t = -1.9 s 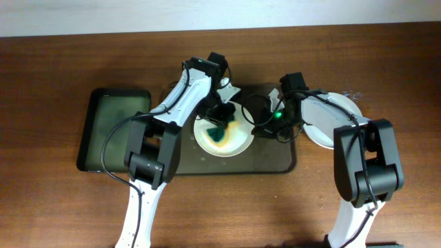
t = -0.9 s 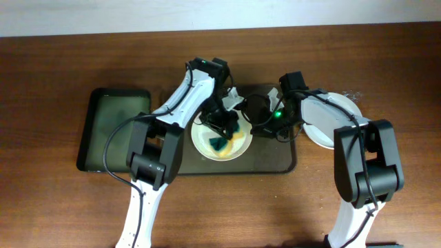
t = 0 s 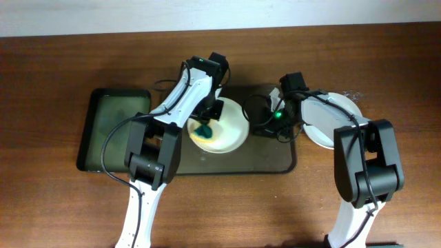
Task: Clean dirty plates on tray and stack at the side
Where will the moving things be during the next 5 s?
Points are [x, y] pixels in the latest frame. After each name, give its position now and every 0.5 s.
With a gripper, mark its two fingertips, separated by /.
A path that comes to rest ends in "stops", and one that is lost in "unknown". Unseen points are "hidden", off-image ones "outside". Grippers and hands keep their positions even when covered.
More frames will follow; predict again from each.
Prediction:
white plate: [218, 125] [223, 124] [223, 122] [221, 121] [218, 120] [207, 117] [196, 114] [199, 119] [223, 125] [252, 97] [264, 92]
green and yellow sponge: [204, 130] [208, 128] [209, 127] [217, 128] [226, 126] [203, 113] [181, 99] [168, 91] [164, 87] [165, 87] [161, 88]
robot's left gripper: [205, 123]/[205, 123] [215, 121]/[215, 121] [209, 118]/[209, 118] [208, 118]/[208, 118] [242, 115]/[242, 115] [195, 98]/[195, 98] [174, 84]/[174, 84] [163, 77]/[163, 77] stops
robot's right gripper: [254, 132]/[254, 132] [255, 121]/[264, 124] [252, 116]/[261, 117] [248, 125]/[248, 125] [249, 125]/[249, 125] [243, 121]/[243, 121] [242, 123]/[247, 123] [215, 116]/[226, 116] [251, 121]/[252, 121] [270, 95]/[270, 95] [275, 89]/[275, 89]

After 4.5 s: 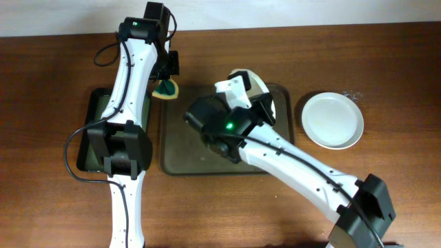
white plate: [252, 97] [264, 92] [297, 108] [332, 118] stops
green and yellow sponge: [165, 87] [161, 88] [139, 92] [118, 98] [118, 114] [118, 120] stops
robot's left gripper: [166, 77]/[166, 77] [166, 76]/[166, 76] [128, 84]/[128, 84] [117, 89]/[117, 89] [108, 119]/[127, 117] [115, 67]/[149, 63] [123, 65]/[156, 62] [123, 65]/[156, 62] [123, 65]/[156, 62] [123, 65]/[156, 62] [75, 10]/[128, 16]
robot's right gripper: [270, 95]/[270, 95] [275, 89]/[275, 89] [344, 112]/[344, 112] [347, 128]/[367, 142] [334, 109]/[361, 122] [358, 100]/[398, 115] [376, 136]/[427, 150] [312, 142]/[352, 135] [303, 152]/[339, 146] stops

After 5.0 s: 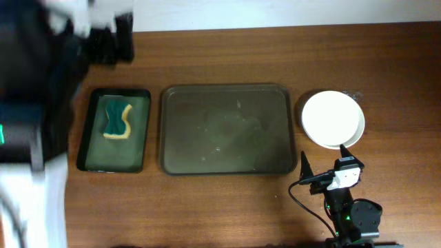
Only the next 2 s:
robot's left gripper: [75, 10]/[128, 16] [108, 151]/[147, 151] [107, 159]/[146, 156] stops

